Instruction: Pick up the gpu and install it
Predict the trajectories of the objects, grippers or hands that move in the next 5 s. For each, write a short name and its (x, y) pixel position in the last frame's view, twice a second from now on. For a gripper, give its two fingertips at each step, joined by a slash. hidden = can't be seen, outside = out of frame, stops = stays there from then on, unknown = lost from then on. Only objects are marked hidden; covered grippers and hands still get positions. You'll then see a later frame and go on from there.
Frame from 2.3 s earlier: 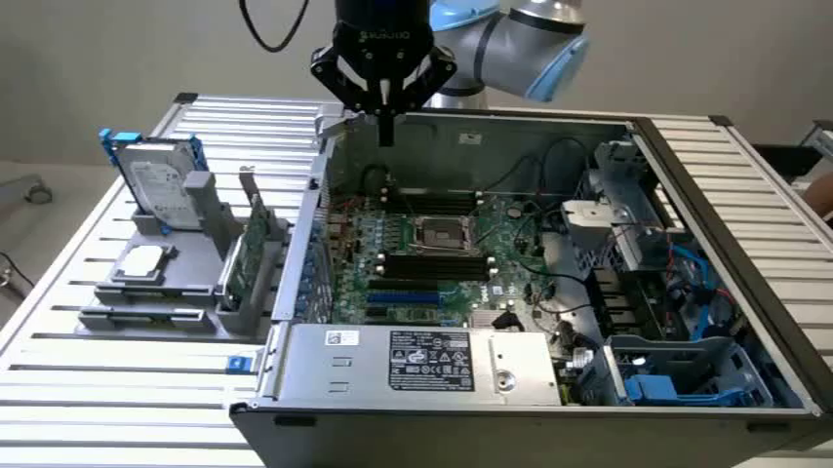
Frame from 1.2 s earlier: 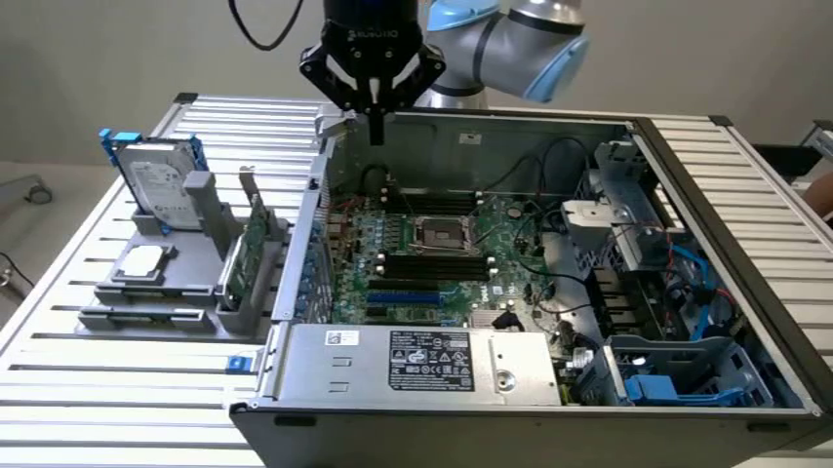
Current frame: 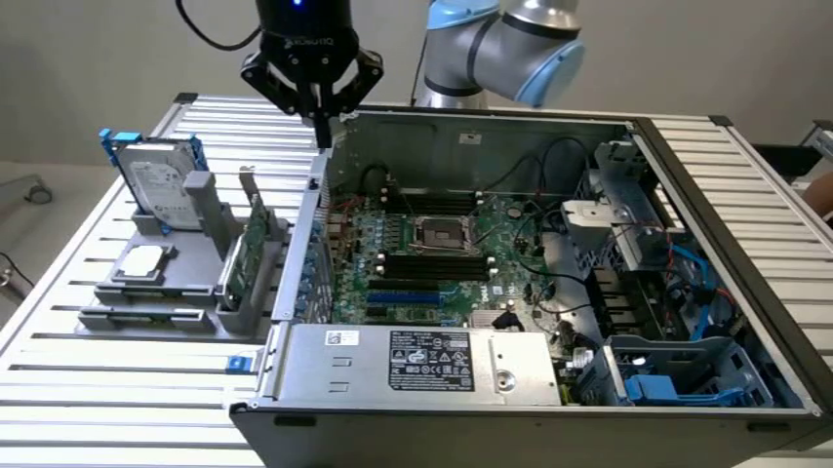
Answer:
gripper: (324, 143)/(324, 143) (304, 147)/(303, 147) (283, 148)/(282, 148) (262, 152)/(261, 152) (241, 158)/(241, 158) (228, 168)/(227, 168) (222, 178)/(221, 178) stops

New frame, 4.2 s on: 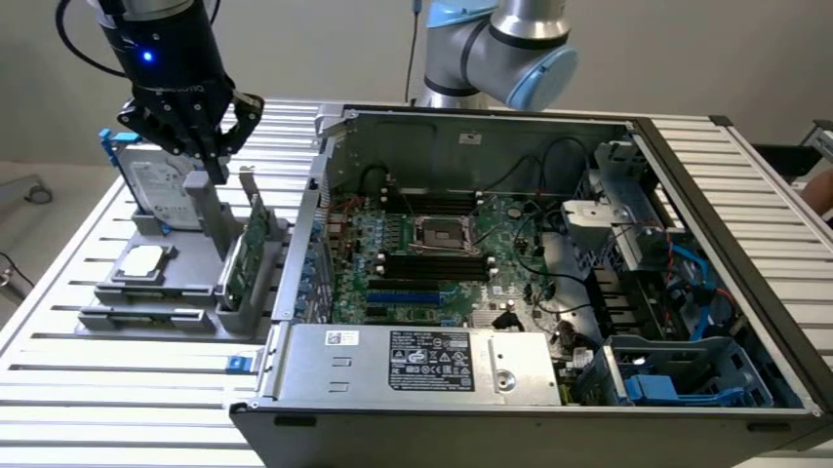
gripper: (222, 180)/(221, 180) (222, 180)/(221, 180) (229, 180)/(213, 180) (235, 182)/(204, 183) (227, 188)/(196, 189) (225, 194)/(195, 196) (228, 201)/(198, 202) (233, 207)/(203, 209) (235, 214)/(206, 215) (238, 221)/(209, 222) (242, 227)/(213, 228)

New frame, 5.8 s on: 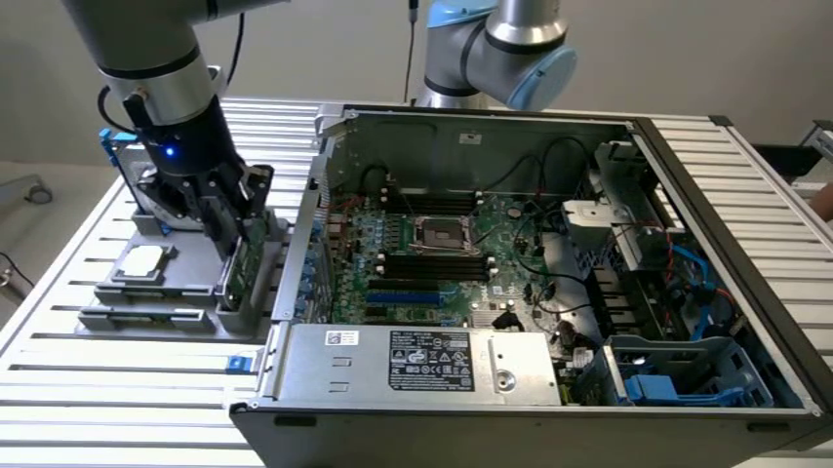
gripper: (247, 236)/(219, 237) (249, 241)/(222, 242) (251, 246)/(224, 247) (252, 249)/(225, 250) (252, 249)/(226, 250) (253, 250)/(226, 250) (253, 250)/(227, 250) (250, 250)/(231, 250) stops

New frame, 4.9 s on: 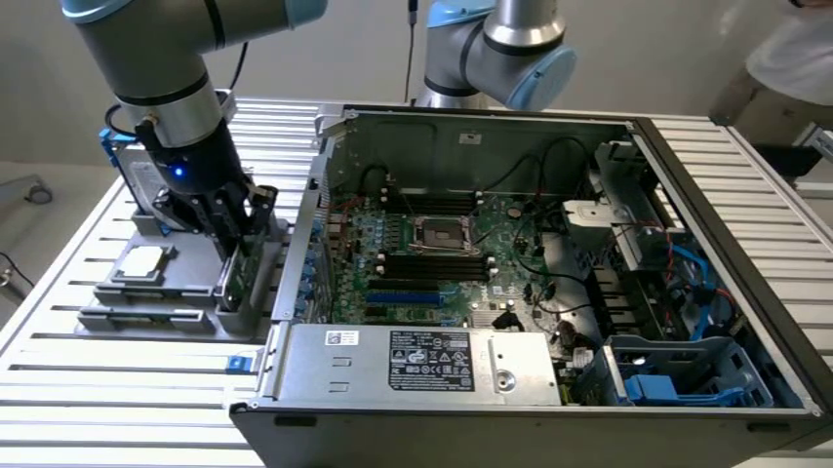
green graphics card: (245, 254) (243, 254) (243, 254) (243, 252) (241, 249) (237, 241) (233, 233) (228, 222) (222, 207) (216, 192) (215, 180)
gripper: (247, 252)/(234, 252) (247, 252)/(234, 252) (247, 252)/(234, 252) (248, 252)/(234, 252) (246, 248)/(233, 248) (243, 239)/(229, 239) (238, 226)/(224, 226) (233, 212)/(219, 212) (228, 197)/(212, 197) (220, 181)/(205, 181) (214, 164)/(198, 164)

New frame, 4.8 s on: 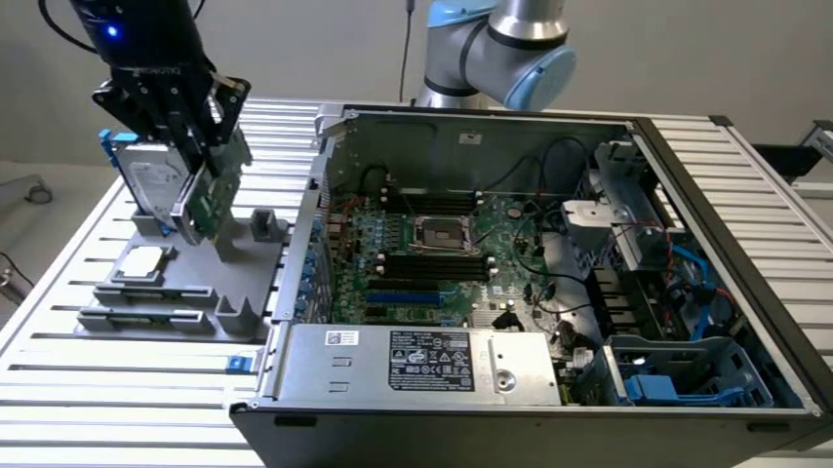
green graphics card: (212, 183) (219, 175) (225, 166) (232, 157) (244, 152) (265, 153) (287, 157) (310, 161) (334, 166) (358, 171) (382, 176)
gripper: (216, 171)/(200, 171) (212, 153)/(196, 153) (217, 137)/(200, 137) (232, 133)/(215, 133) (253, 132)/(235, 132) (275, 131)/(257, 131) (298, 131)/(280, 131) (321, 133)/(303, 133) (345, 135)/(327, 134) (369, 138)/(351, 137) (394, 146)/(376, 146)

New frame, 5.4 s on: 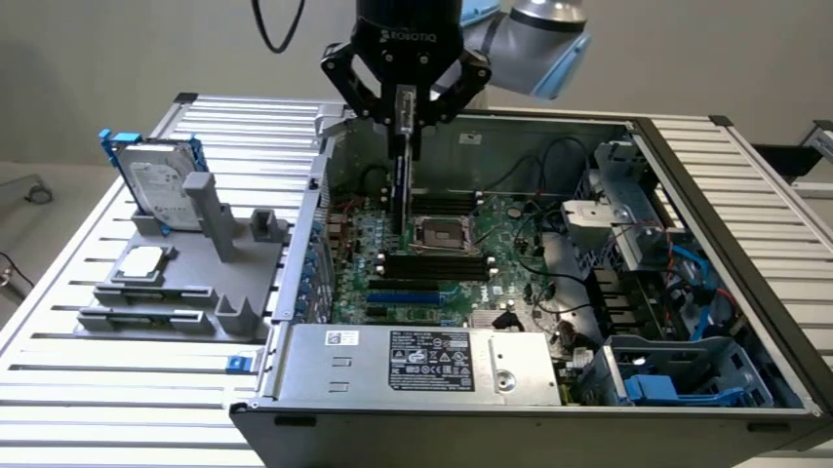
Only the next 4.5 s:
green graphics card: (401, 181) (411, 186) (421, 191) (423, 192) (423, 192) (423, 192) (430, 192) (434, 196) (437, 200) (438, 203)
gripper: (413, 153)/(396, 152) (430, 160)/(413, 159) (430, 163)/(413, 162) (430, 163)/(413, 162) (430, 163)/(413, 163) (430, 163)/(413, 163) (437, 164)/(420, 163) (440, 170)/(424, 170) (440, 176)/(423, 176) (439, 179)/(423, 181)

